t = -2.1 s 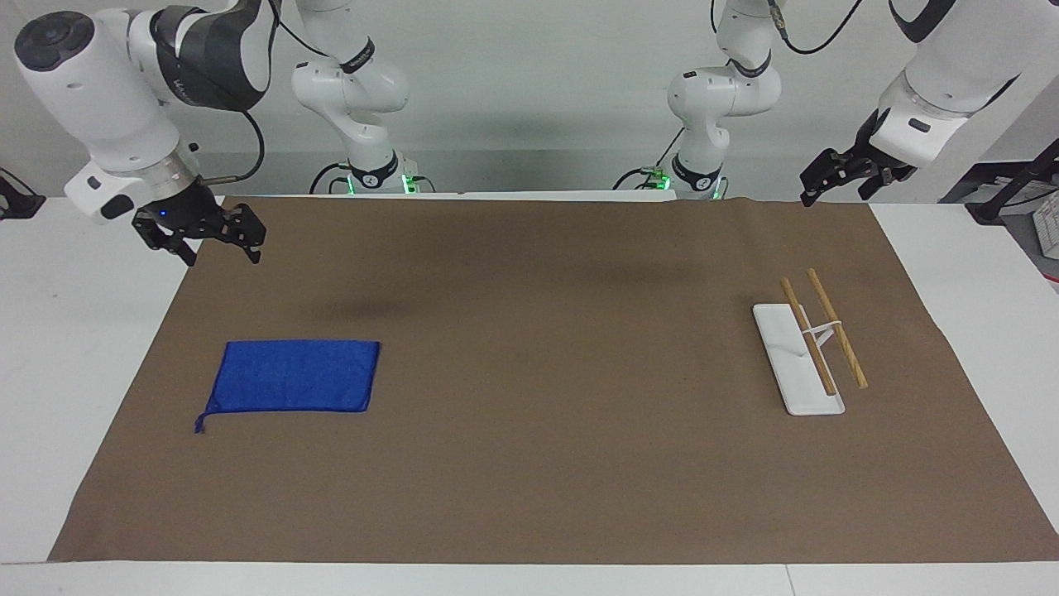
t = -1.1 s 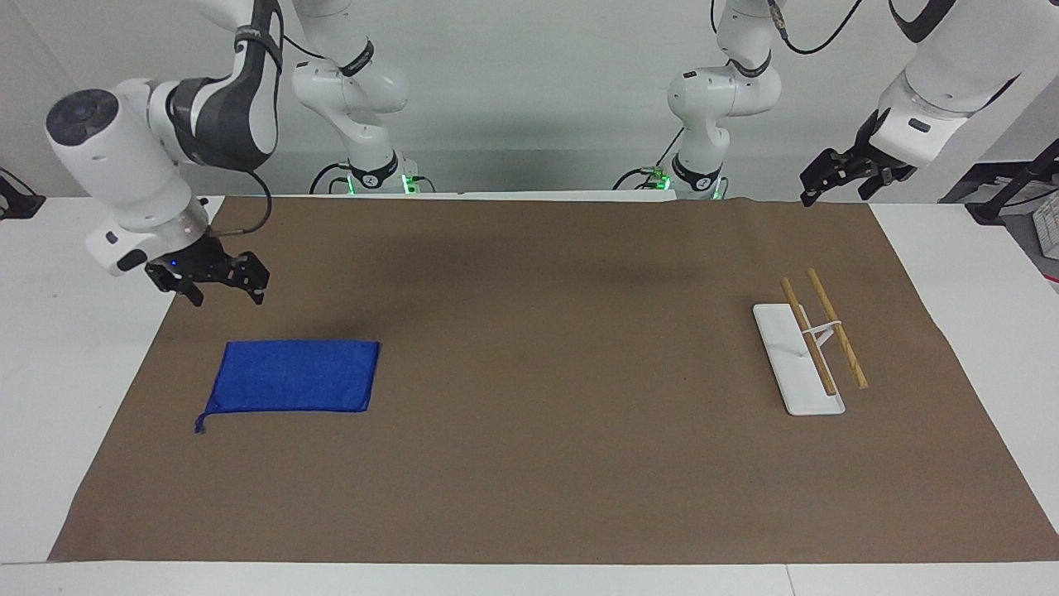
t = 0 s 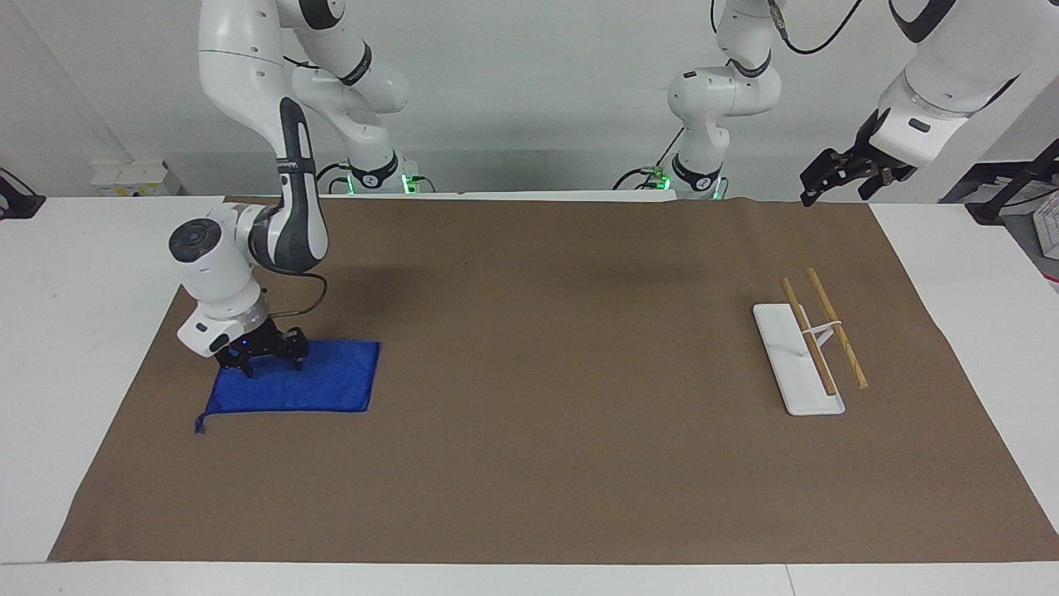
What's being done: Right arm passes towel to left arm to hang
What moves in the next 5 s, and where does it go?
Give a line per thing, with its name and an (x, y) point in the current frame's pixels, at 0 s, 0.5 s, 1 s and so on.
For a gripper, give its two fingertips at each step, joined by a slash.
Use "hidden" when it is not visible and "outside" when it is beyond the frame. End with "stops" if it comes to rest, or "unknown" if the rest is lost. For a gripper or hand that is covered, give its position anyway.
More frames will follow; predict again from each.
blue towel: (293, 376) (289, 377) (321, 369) (425, 333) (543, 305) (631, 283) (654, 276) (653, 276) (652, 276) (652, 278) (656, 290)
robot's left gripper: (809, 201)/(863, 194) (810, 201)/(863, 194) (810, 201)/(863, 194) (807, 197)/(859, 188) (782, 236)/(811, 212) (740, 281)/(730, 244) (715, 302)/(702, 264) (686, 320)/(676, 283) (673, 306)/(673, 304) stops
robot's right gripper: (253, 375)/(298, 368) (274, 375)/(285, 373) (297, 359)/(298, 358) (405, 314)/(407, 315) (537, 278)/(538, 279) (631, 260)/(632, 261) (642, 253)/(643, 254) (642, 253)/(643, 254) (642, 253)/(643, 254) (642, 253)/(643, 254) (632, 247)/(645, 263)

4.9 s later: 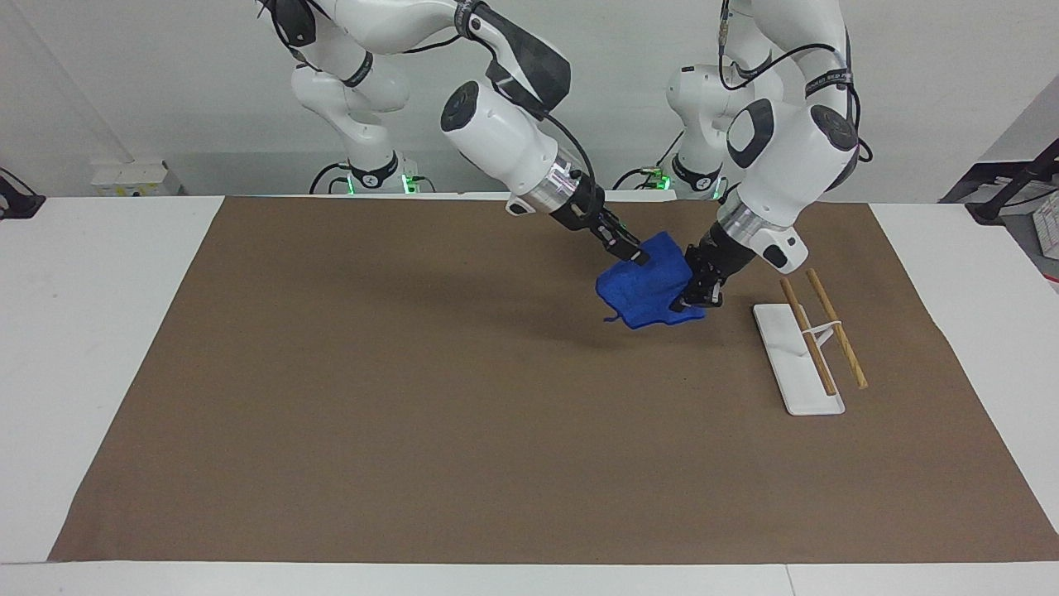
blue towel: (652, 285) (675, 316) (736, 344) (811, 354) (839, 358) (852, 358) (858, 355) (858, 353) (842, 353) (831, 346) (819, 359)
robot's left gripper: (676, 310)/(676, 309) (688, 318)/(688, 317) (765, 339)/(764, 338) (849, 347)/(848, 346) (886, 353)/(885, 352) (910, 352)/(909, 351) (920, 348)/(919, 348) (927, 342)/(927, 341) (890, 327)/(890, 326) (870, 306)/(870, 303) (895, 308)/(894, 287)
robot's right gripper: (636, 248)/(645, 261) (571, 278)/(608, 286) (407, 313)/(455, 310) (259, 299)/(313, 296) (216, 276)/(276, 274) (221, 274)/(280, 274) stops

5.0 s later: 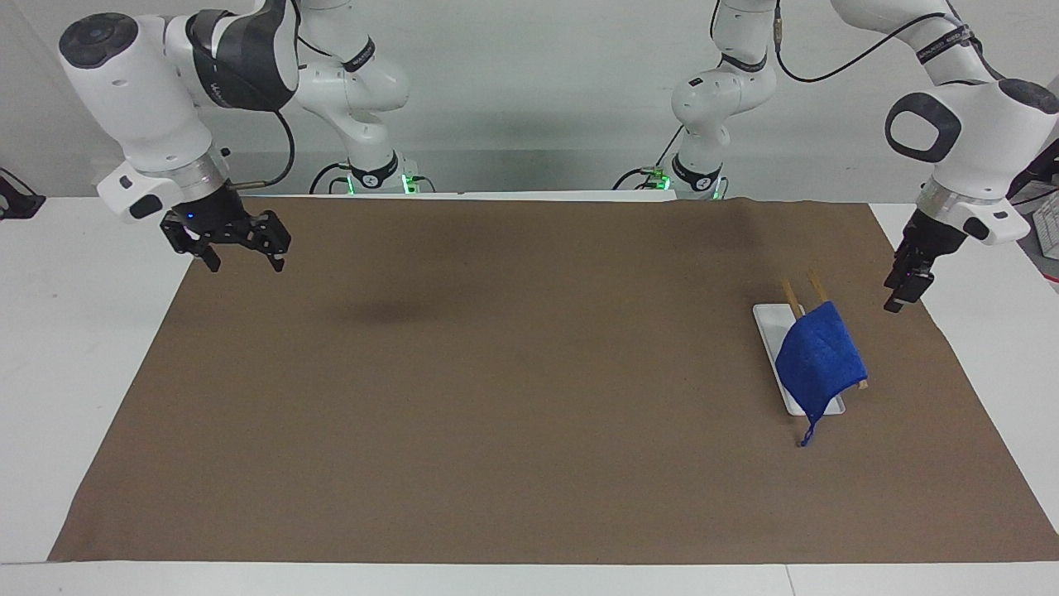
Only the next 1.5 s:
robot's left gripper: (892, 308)/(892, 289) (913, 275)/(923, 244) (831, 204)/(879, 192) (811, 201)/(864, 194)

